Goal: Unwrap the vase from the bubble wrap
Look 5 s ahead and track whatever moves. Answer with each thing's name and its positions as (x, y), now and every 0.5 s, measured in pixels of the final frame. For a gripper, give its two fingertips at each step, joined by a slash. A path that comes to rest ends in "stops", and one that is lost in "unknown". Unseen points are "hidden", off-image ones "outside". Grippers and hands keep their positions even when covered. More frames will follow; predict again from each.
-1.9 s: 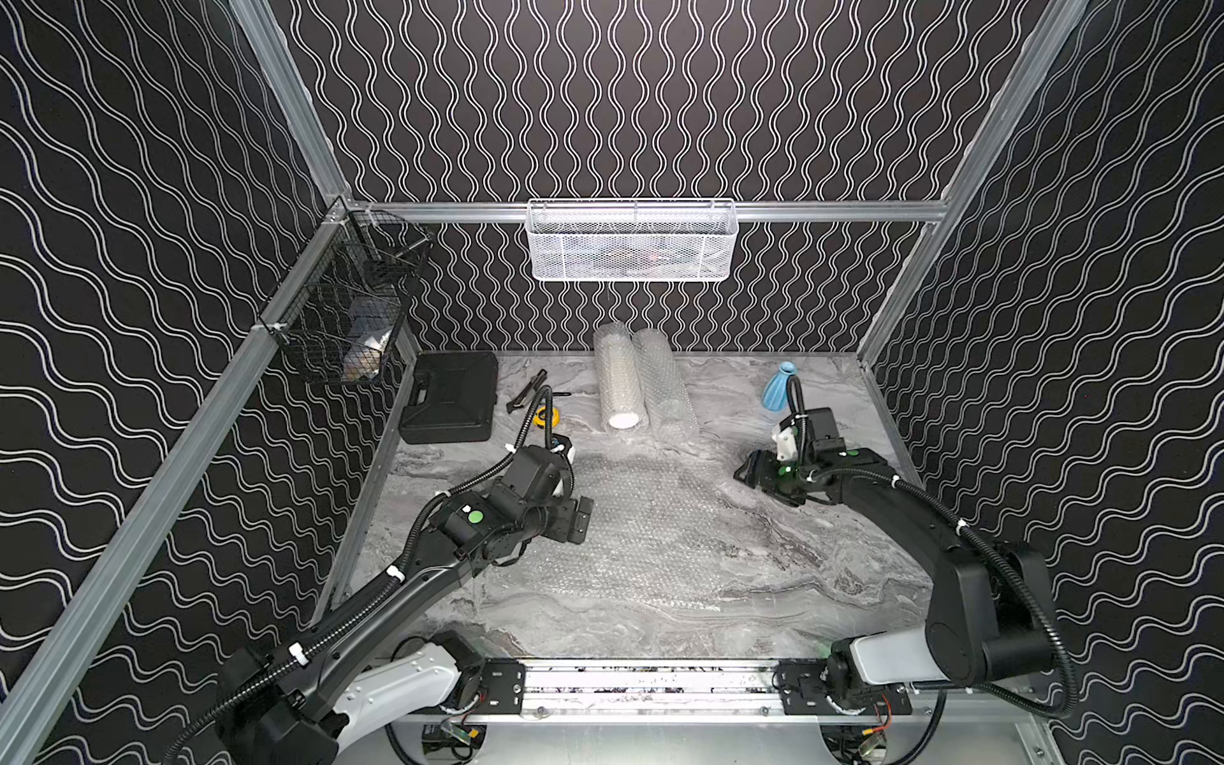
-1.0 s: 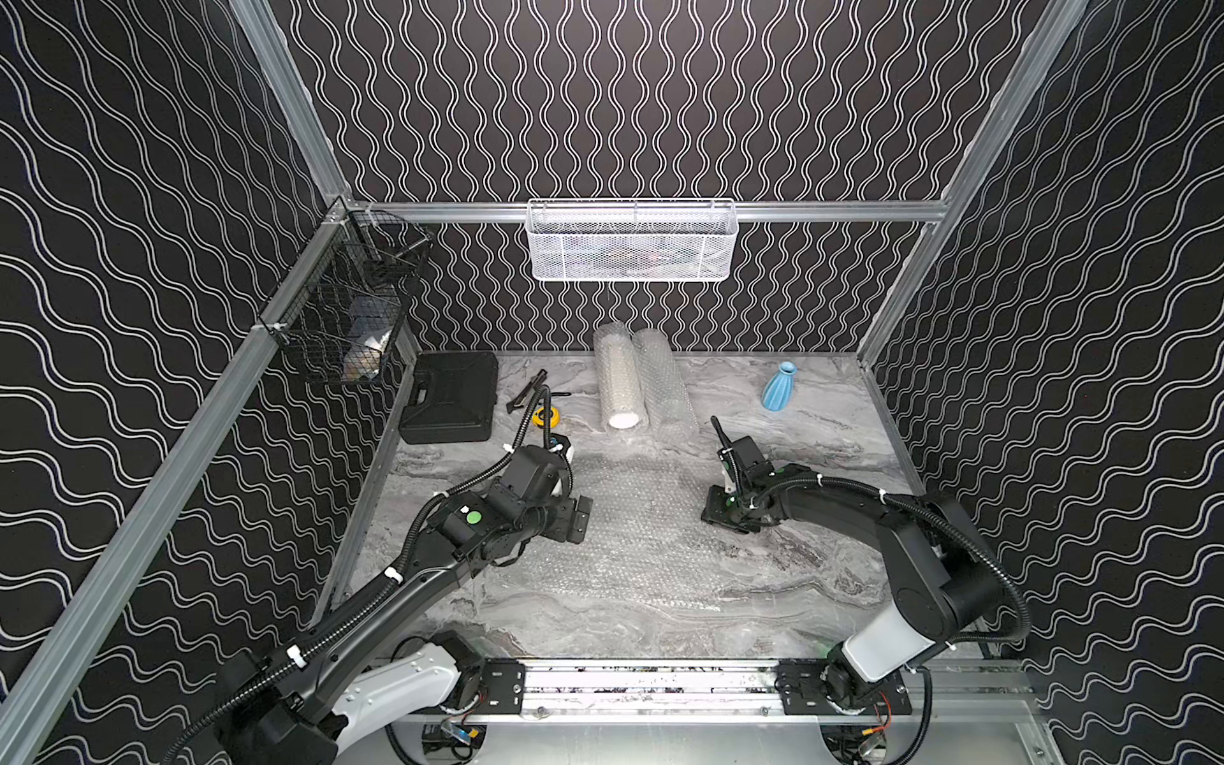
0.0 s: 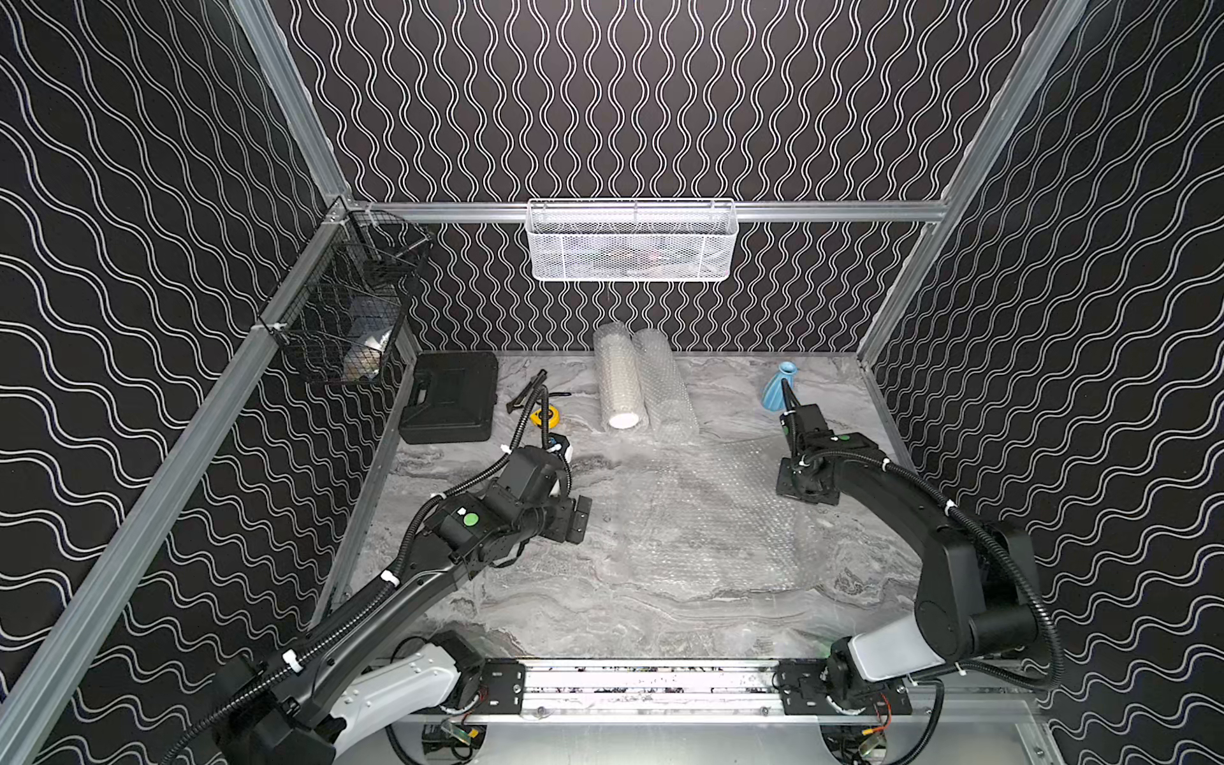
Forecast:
white ribbed vase: (620, 379) (620, 379) (620, 379) (620, 379) (620, 379) (620, 379) (621, 380) (617, 391) (604, 440) (606, 493) (604, 507)
bubble wrap sheet: (715, 518) (807, 516) (823, 516) stops
bubble wrap sheet: (620, 377) (620, 377) (620, 377) (620, 377) (620, 377) (620, 377) (621, 377) (617, 387) (604, 436) (606, 488) (604, 501)
robot's left gripper: (540, 494)/(589, 509) (542, 496)/(590, 512) (545, 499)/(592, 515) (565, 470)/(615, 482) (571, 404)/(617, 400) (588, 393)/(627, 384) (596, 394)/(630, 382) (603, 407)/(628, 395) (586, 456)/(612, 444) (587, 513)/(616, 503) (583, 528)/(612, 518)
robot's right gripper: (803, 492)/(803, 492) (881, 499)/(882, 499) (918, 503)/(922, 504) (906, 460)/(946, 475) (828, 462)/(855, 485) (800, 477)/(823, 500) (791, 479)/(815, 502) (777, 483)/(802, 504) (748, 488)/(774, 504) (699, 495)/(722, 507) (635, 504)/(650, 510)

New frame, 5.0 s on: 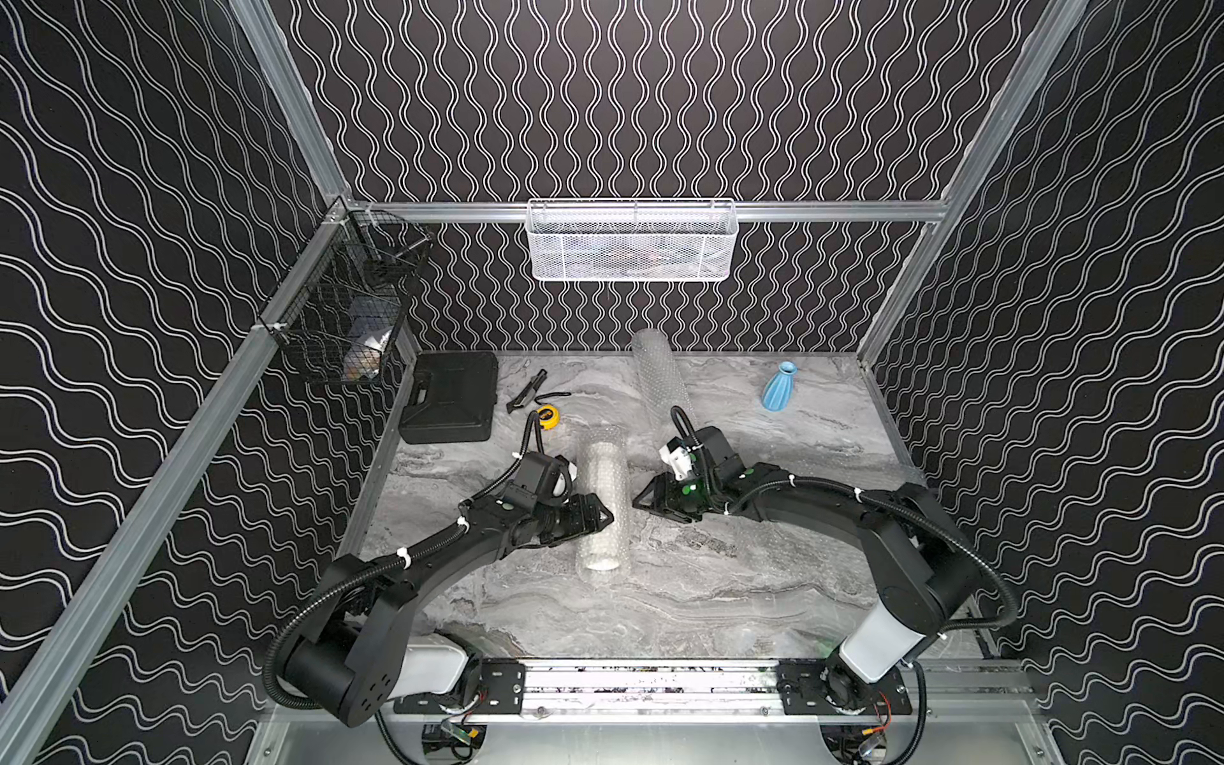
robot's right gripper: (635, 504)/(650, 510) (629, 512)/(639, 516) (629, 516)/(630, 516) (628, 515)/(629, 516) (623, 507)/(630, 508) (624, 492)/(634, 492) (624, 482)/(635, 481) (623, 476)/(634, 475) (620, 465)/(629, 465) stops

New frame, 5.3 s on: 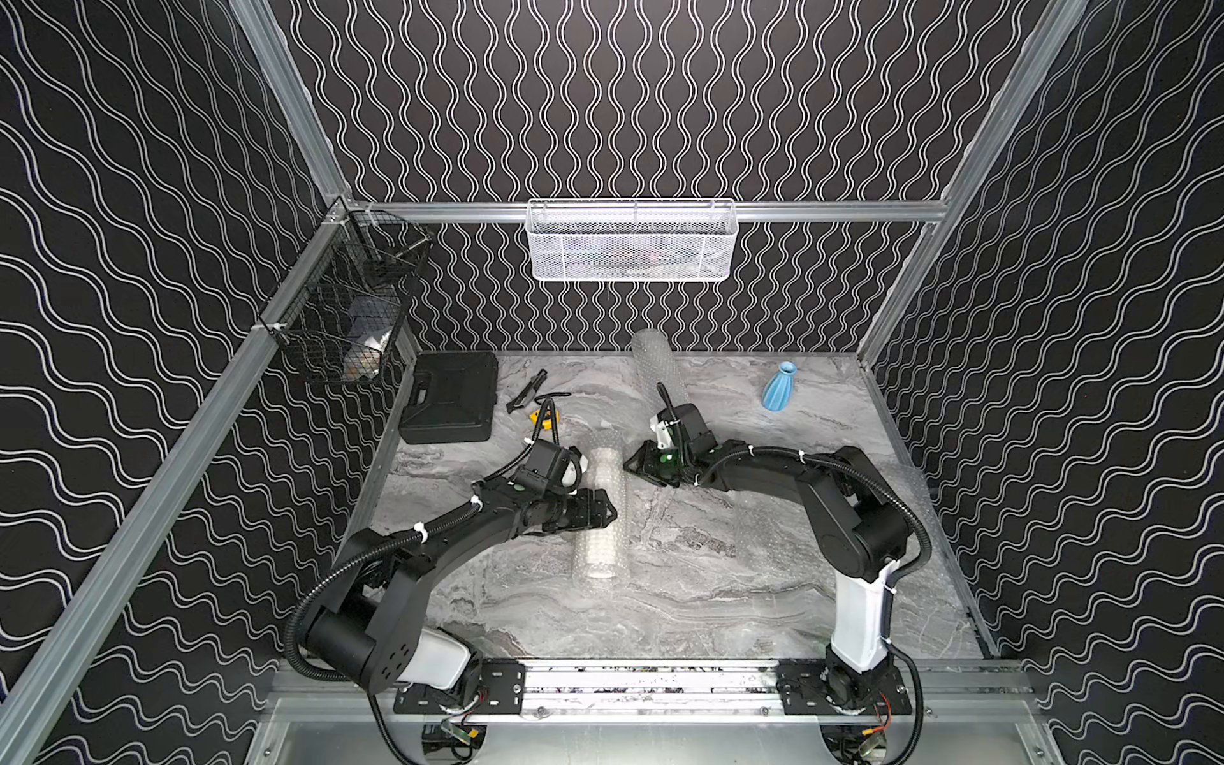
robot's right gripper: (624, 468)/(632, 471) (623, 487)/(633, 490) (623, 504)/(632, 506) (623, 530)/(631, 531) (622, 543)/(630, 543) (621, 553)/(625, 553) (623, 558)/(625, 557) (627, 553)/(637, 552) (632, 523)/(643, 526) (636, 517)/(637, 518) (645, 507)/(646, 507)

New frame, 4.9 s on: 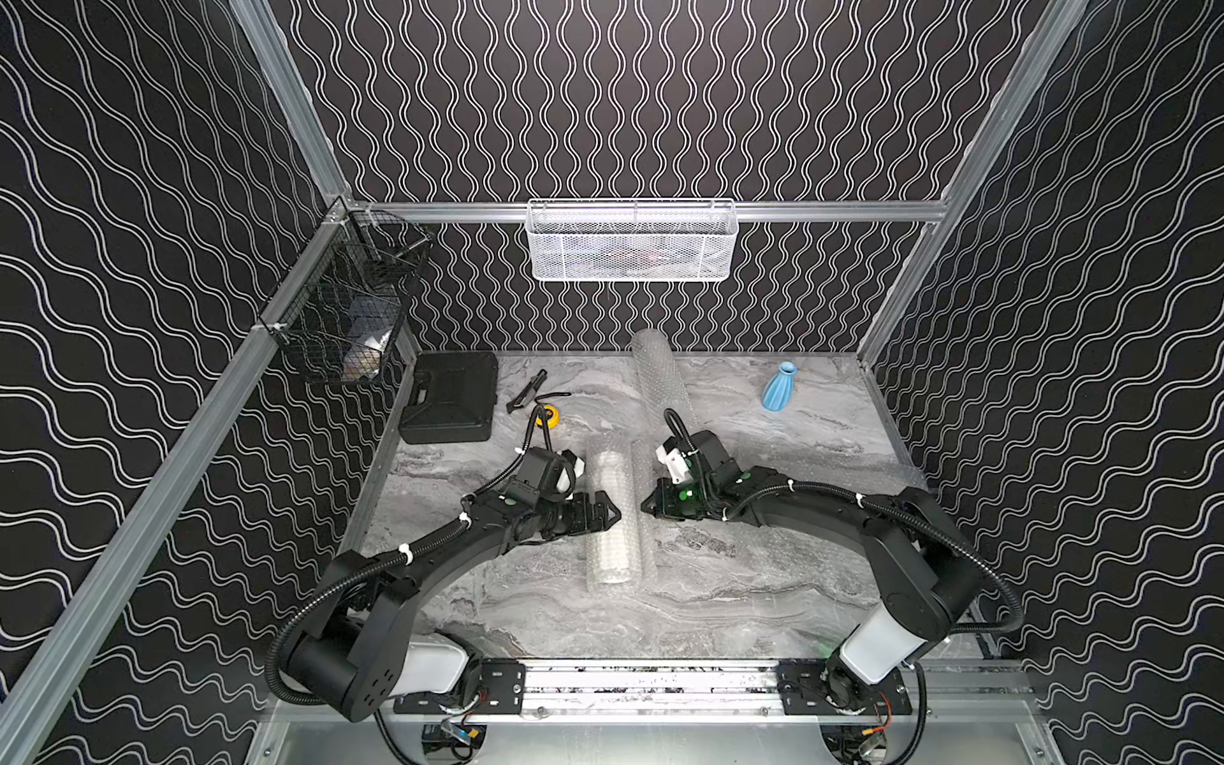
robot's left gripper: (582, 524)/(620, 516) (586, 529)/(622, 520) (586, 528)/(623, 519) (585, 524)/(622, 516) (592, 529)/(626, 521) (579, 522)/(616, 515) (584, 528)/(619, 521) (572, 521)/(611, 515) (575, 525)/(612, 519) (557, 498)/(601, 495) (584, 493)/(623, 494)
robot's right gripper: (643, 507)/(644, 507) (649, 498)/(649, 498) (656, 493)/(657, 493) (662, 488)/(663, 488) (664, 485)/(665, 485) (669, 480)/(670, 480) stops

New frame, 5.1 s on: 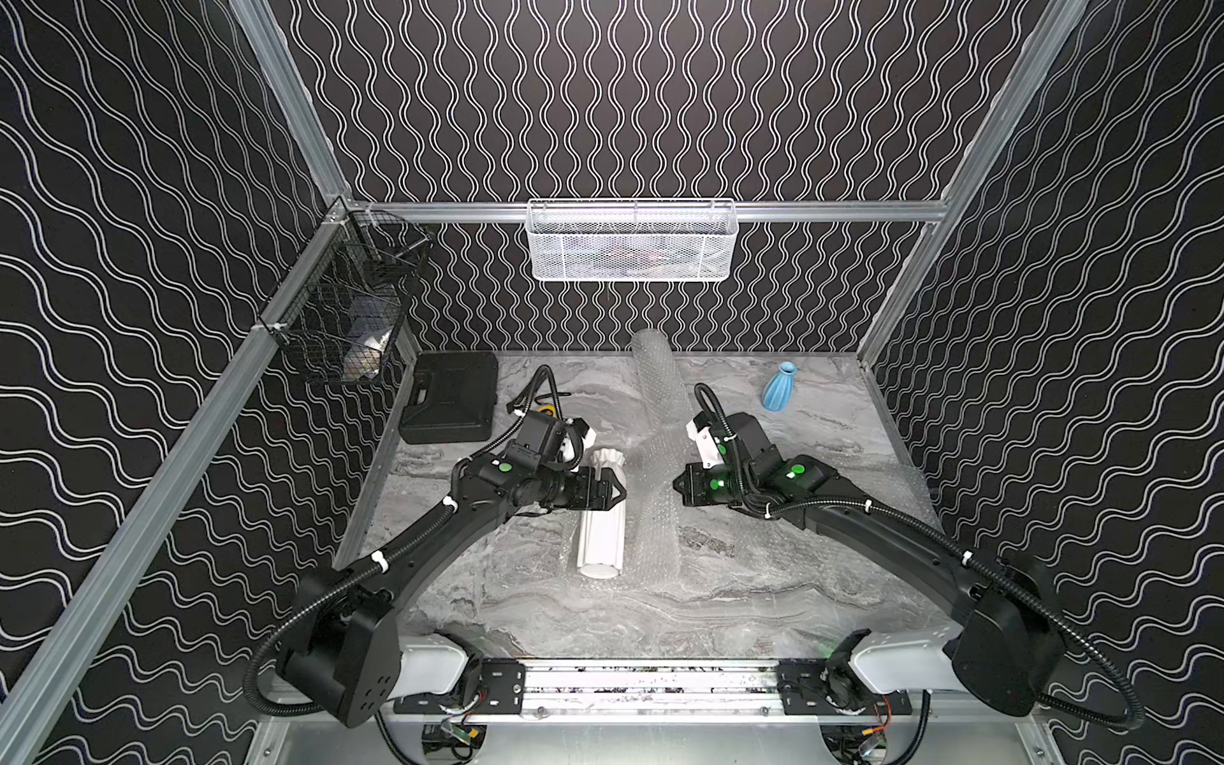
white ribbed vase: (604, 514) (604, 514) (605, 514) (606, 514) (607, 514) (606, 513) (604, 507) (609, 496) (626, 491) (644, 491) (649, 492)
robot's left gripper: (587, 495)/(625, 495) (578, 502)/(620, 501) (582, 520)/(627, 523) (585, 533)/(630, 535) (588, 538)/(633, 540) (586, 538)/(625, 541) (585, 528)/(624, 533) (588, 516)/(627, 524) (613, 506)/(648, 520) (630, 507)/(662, 524) (635, 510)/(666, 528)
robot's right gripper: (675, 485)/(676, 485) (676, 486)/(677, 486) (676, 486)/(677, 486) (675, 487)/(676, 487) (675, 489)/(676, 489) (678, 490)/(679, 490) (687, 488)/(715, 487) (692, 486)/(727, 488) (660, 467)/(686, 473) (650, 457)/(670, 462) (648, 461)/(665, 465)

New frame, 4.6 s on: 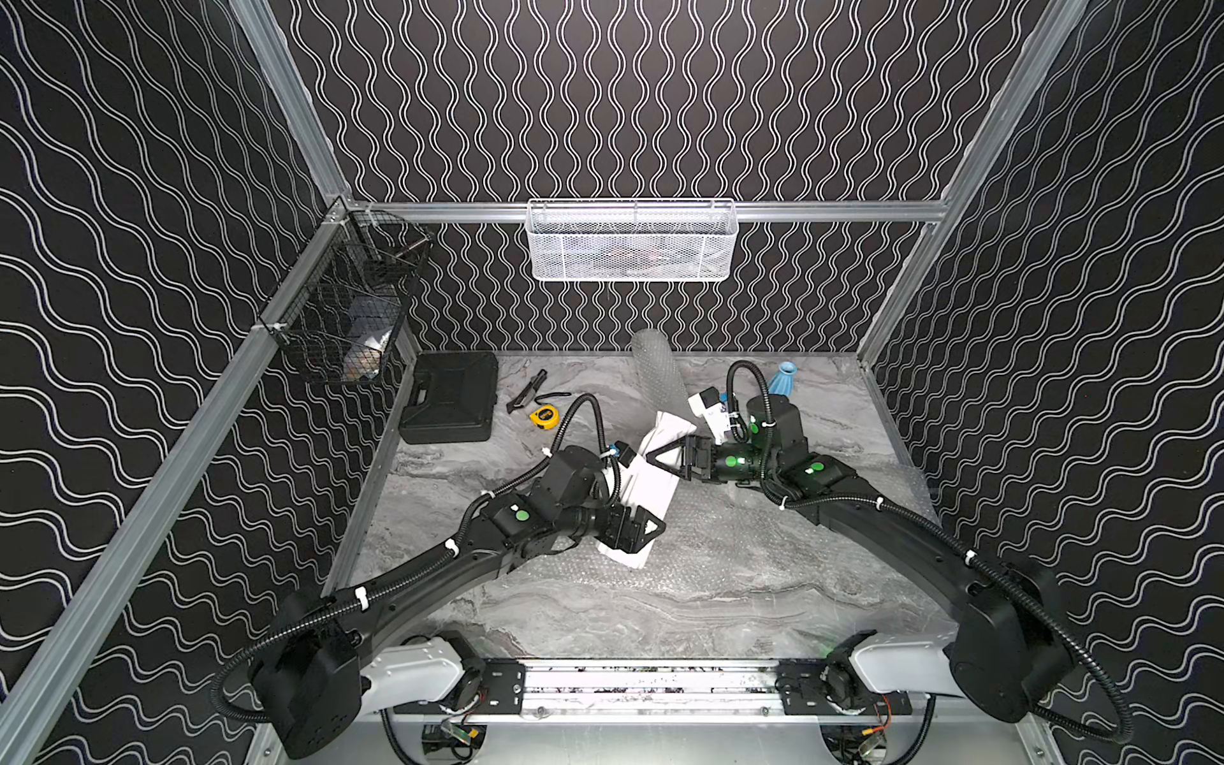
white ribbed vase: (646, 492) (650, 492) (662, 487) (685, 468) (711, 439) (729, 409) (740, 382) (741, 370) stops
robot's left gripper: (632, 509)/(664, 527) (635, 510)/(667, 528) (633, 504)/(670, 527) (605, 484)/(650, 504) (569, 480)/(618, 503) (562, 485)/(609, 511) stops
robot's right gripper: (649, 458)/(668, 462) (649, 461)/(663, 466) (654, 459)/(669, 462) (685, 437)/(704, 442) (711, 411)/(736, 415) (728, 385)/(758, 387) (732, 362)/(765, 363) (736, 350)/(769, 351) stops

